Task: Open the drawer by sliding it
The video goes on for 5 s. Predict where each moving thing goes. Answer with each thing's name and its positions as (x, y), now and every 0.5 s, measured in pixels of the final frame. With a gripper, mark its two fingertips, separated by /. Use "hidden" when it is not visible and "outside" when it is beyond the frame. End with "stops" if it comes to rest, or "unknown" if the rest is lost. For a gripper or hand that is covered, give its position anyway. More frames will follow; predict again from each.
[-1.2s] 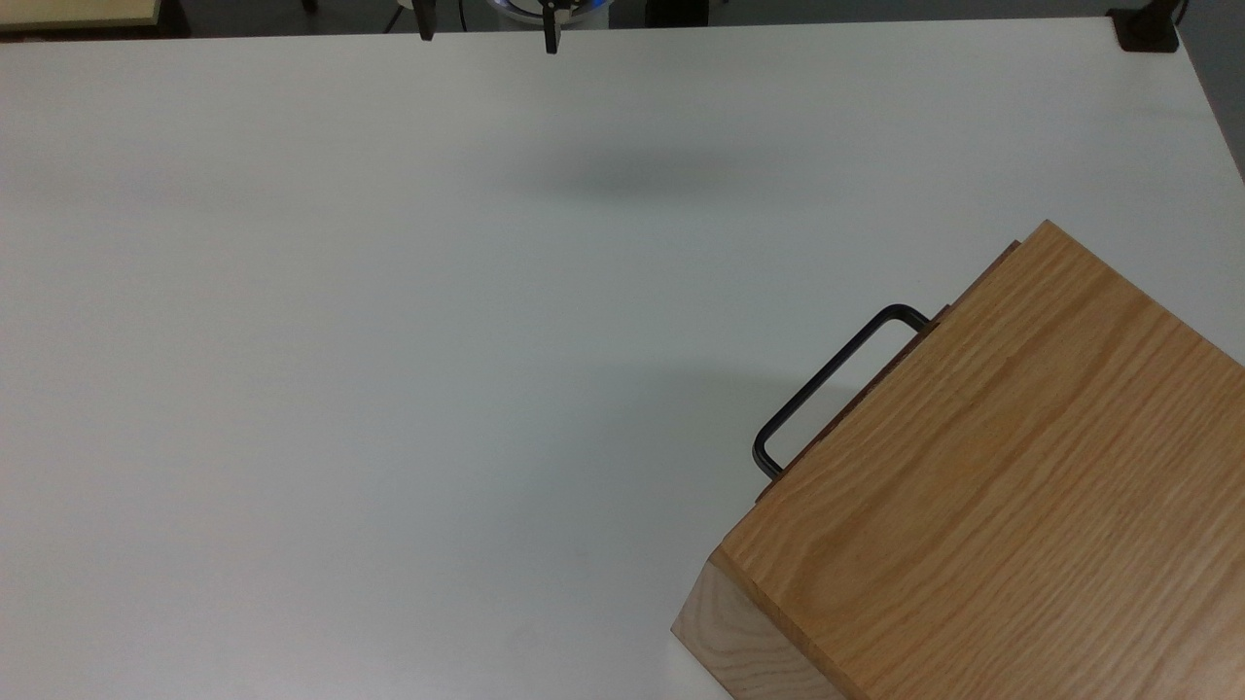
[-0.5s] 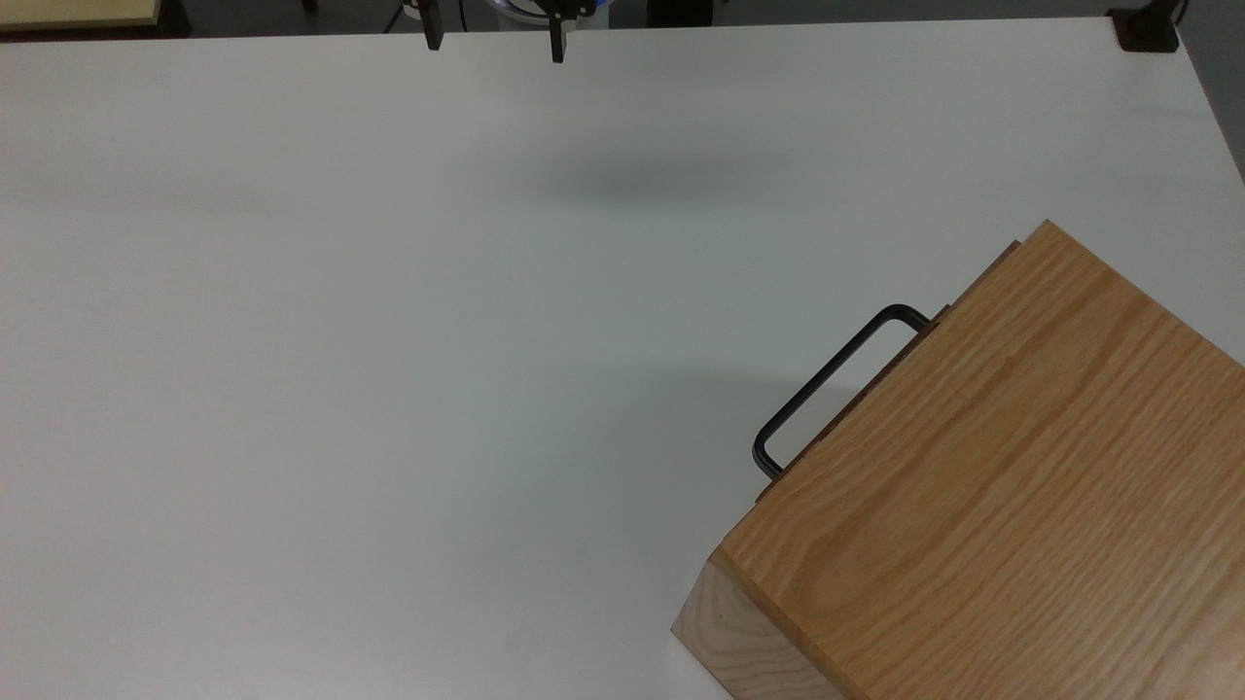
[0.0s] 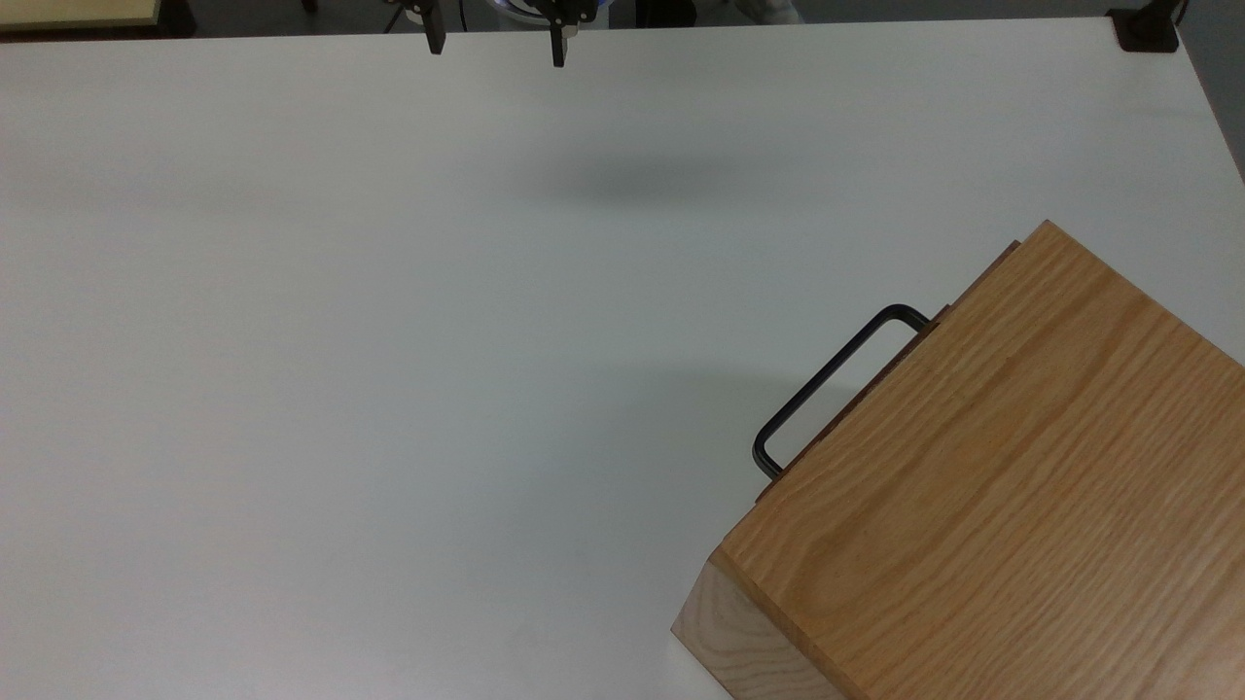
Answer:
wooden drawer with black handle: (1019, 542) (1019, 542) (1019, 542) (1019, 542) (1019, 542) (1019, 542) (1019, 542) (1019, 542) (1012, 537) (987, 518) (925, 469)
gripper: (445, 54)/(556, 66) (499, 92)/(598, 118) (617, 196)/(699, 236) (709, 285)/(756, 302) (769, 316)/(813, 329) (779, 346)/(821, 359) (793, 365)/(831, 377) (822, 371)/(859, 381) (829, 378)/(844, 382) (811, 362)/(825, 367) (745, 308)/(760, 313)

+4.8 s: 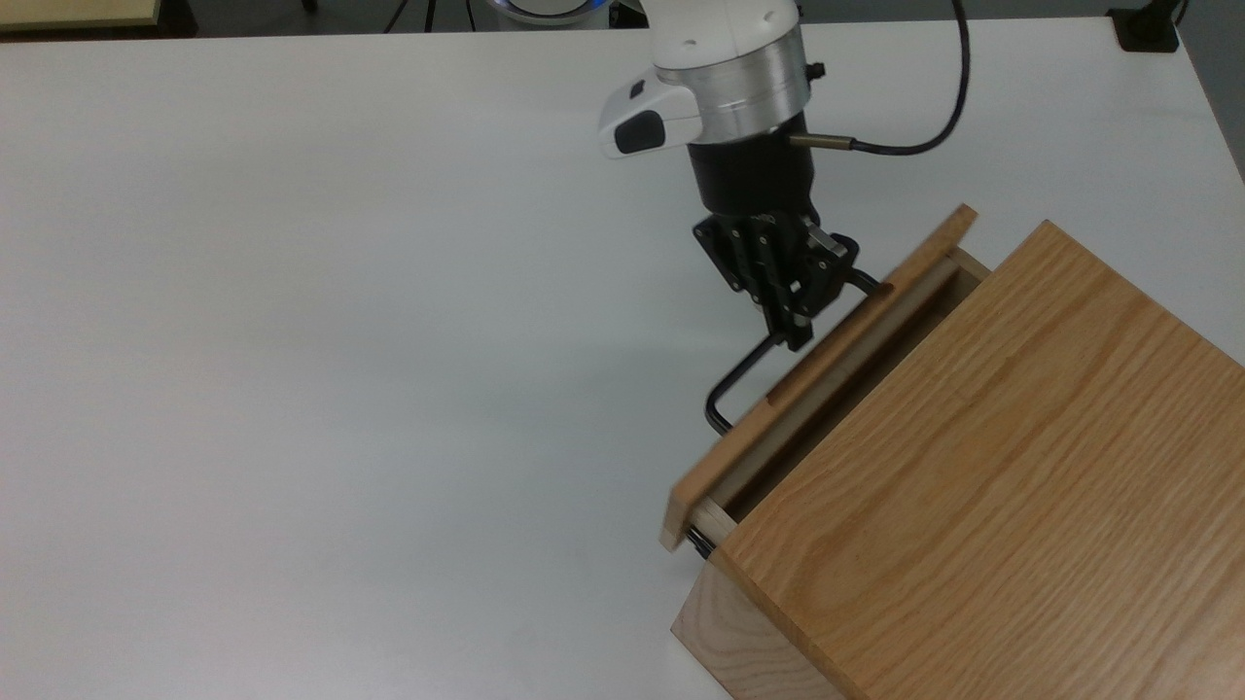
wooden drawer with black handle: (961, 498) (885, 437) (825, 388) (773, 351) (736, 326) (728, 319) stops
gripper: (786, 341)/(801, 345) (718, 287)/(732, 292) (666, 246)/(680, 251) (610, 217)/(624, 222) (569, 199)/(583, 204) (497, 178)/(557, 201) (455, 110)/(545, 143) (478, 50)/(575, 81) (448, 58)/(560, 72) (370, 44)/(487, 52) (388, 45)/(504, 53)

